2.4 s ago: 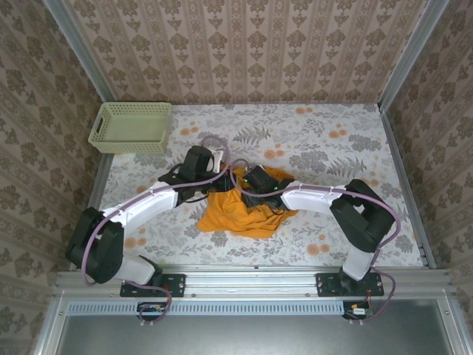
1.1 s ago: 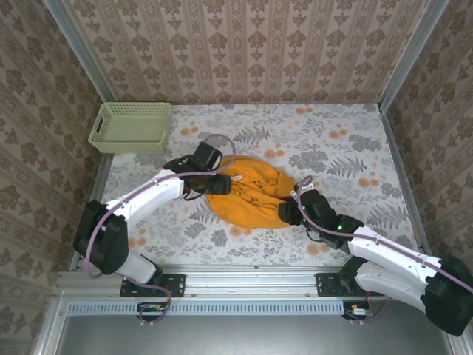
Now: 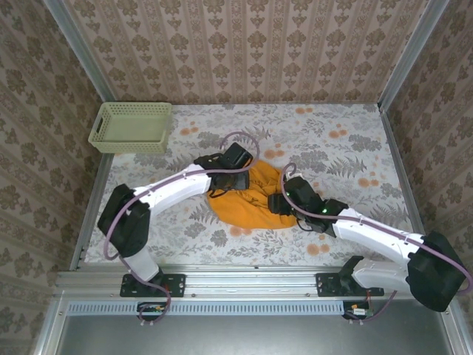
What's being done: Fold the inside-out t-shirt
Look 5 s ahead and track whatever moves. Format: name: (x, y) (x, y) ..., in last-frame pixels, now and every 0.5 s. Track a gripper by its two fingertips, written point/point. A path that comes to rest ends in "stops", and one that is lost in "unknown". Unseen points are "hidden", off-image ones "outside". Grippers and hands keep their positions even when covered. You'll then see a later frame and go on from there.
orange t-shirt: (253, 194) (253, 194) (253, 195) (254, 196) (256, 196) (258, 197) (264, 192) (267, 192) (268, 197) (269, 185) (266, 181)
left gripper: (247, 182)/(242, 187) (245, 183)/(241, 188) (243, 191)/(238, 197) (238, 195)/(233, 200) (231, 193)/(227, 198) (224, 191)/(221, 196) (225, 178)/(222, 183) (226, 178)/(223, 182) (224, 187)/(221, 192) (226, 165)/(224, 170) (218, 166)/(216, 171)
right gripper: (269, 197)/(270, 208) (261, 212)/(264, 221) (260, 201)/(262, 209) (267, 188)/(268, 194) (275, 183)/(276, 189) (283, 178)/(284, 184) (294, 180)/(295, 186) (287, 183)/(289, 189) (267, 185)/(269, 190) (281, 162)/(282, 168) (275, 184)/(278, 190)

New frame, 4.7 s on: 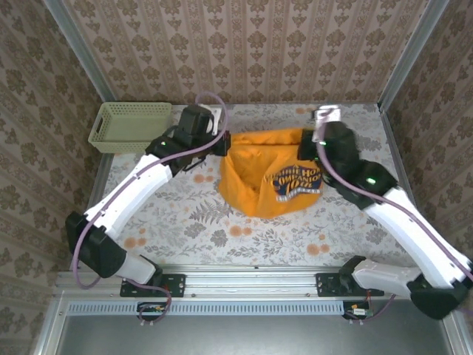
orange t-shirt: (271, 172) (262, 188) (261, 194) (264, 195) (265, 199) stops
left gripper: (231, 141)/(228, 146) (209, 183)/(208, 188) (221, 194)/(218, 203) (245, 201)/(243, 210) (235, 211)/(233, 217) (241, 219)/(238, 224) (241, 217)/(238, 221) (241, 210)/(238, 215) (241, 204)/(238, 208) (255, 206)/(252, 211) (253, 205)/(250, 210)
right gripper: (302, 141)/(302, 146) (258, 212)/(262, 219) (257, 192)/(260, 202) (273, 191)/(276, 200) (292, 209)/(293, 216) (284, 205)/(287, 212) (269, 209)/(272, 215) (269, 203)/(271, 209) (269, 196)/(271, 202) (263, 192)/(265, 197) (266, 187)/(268, 192)

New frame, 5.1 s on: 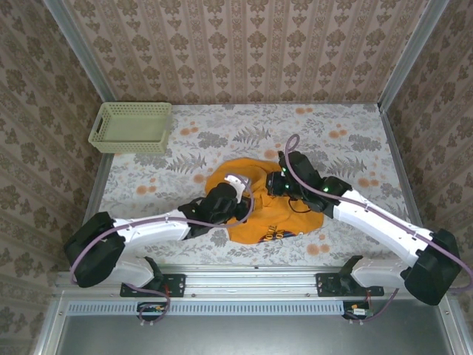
right gripper: (268, 186)/(269, 191) (271, 200)/(273, 205) (269, 199)/(271, 204) (282, 186)/(283, 191) (292, 181)/(293, 186) (289, 186)/(290, 191) (281, 194)/(283, 200) (283, 187)/(285, 192) (297, 188)/(297, 194) (283, 167)/(284, 172) (272, 172)/(273, 177)

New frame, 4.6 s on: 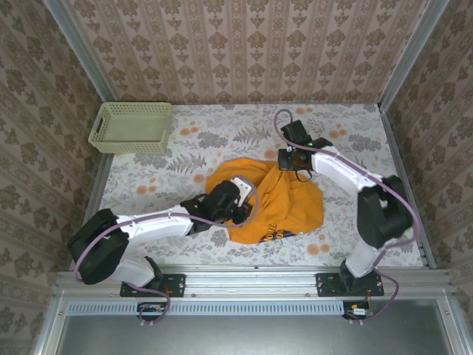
left gripper: (252, 205)/(249, 209) (250, 204)/(247, 208) (248, 203)/(245, 208) (248, 203)/(245, 208) (251, 206)/(248, 210) (259, 210)/(256, 214) (262, 203)/(259, 208) (259, 204)/(256, 208) (255, 205)/(252, 209) (249, 205)/(246, 210) (249, 206)/(246, 211)
right gripper: (279, 161)/(280, 166) (270, 175)/(271, 180) (263, 185)/(264, 190) (261, 183)/(262, 189) (272, 183)/(274, 188) (273, 195)/(274, 201) (269, 199)/(270, 204) (270, 200)/(272, 205) (268, 202)/(270, 207) (283, 209)/(284, 214) (281, 208)/(282, 213)

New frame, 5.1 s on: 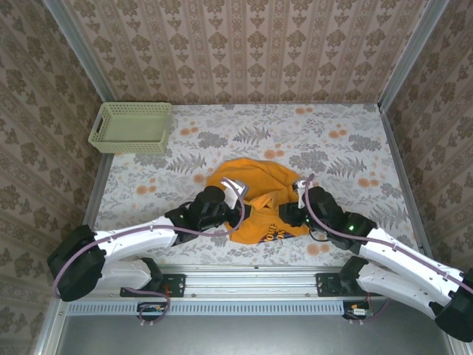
left gripper: (250, 206)/(247, 211) (253, 207)/(250, 211) (255, 206)/(252, 210) (257, 205)/(254, 209) (258, 206)/(255, 210) (257, 205)/(254, 209) (260, 205)/(257, 209) (269, 198)/(266, 203) (275, 194)/(272, 198) (278, 197)/(275, 202) (276, 197)/(273, 202)
right gripper: (279, 208)/(281, 213) (277, 204)/(279, 209) (280, 195)/(282, 200) (269, 201)/(271, 206) (271, 196)/(273, 201) (276, 203)/(277, 208) (297, 196)/(297, 201) (294, 202)/(294, 208) (287, 209)/(287, 215) (285, 200)/(285, 206) (293, 203)/(294, 209)

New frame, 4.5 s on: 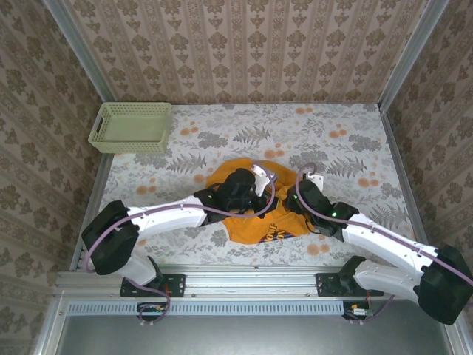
left gripper: (278, 197)/(275, 202) (276, 197)/(273, 202) (274, 197)/(271, 202) (275, 202)/(272, 207) (280, 209)/(275, 215) (284, 214)/(279, 221) (288, 210)/(283, 218) (292, 206)/(287, 216) (294, 205)/(289, 213) stops
right gripper: (285, 200)/(285, 206) (293, 203)/(294, 209) (302, 206)/(303, 212) (306, 208)/(306, 214) (305, 208)/(305, 214) (305, 208)/(305, 214) (305, 206)/(305, 212) (304, 205)/(304, 211) (305, 208)/(305, 214) (304, 210)/(304, 215) (310, 212)/(310, 217)

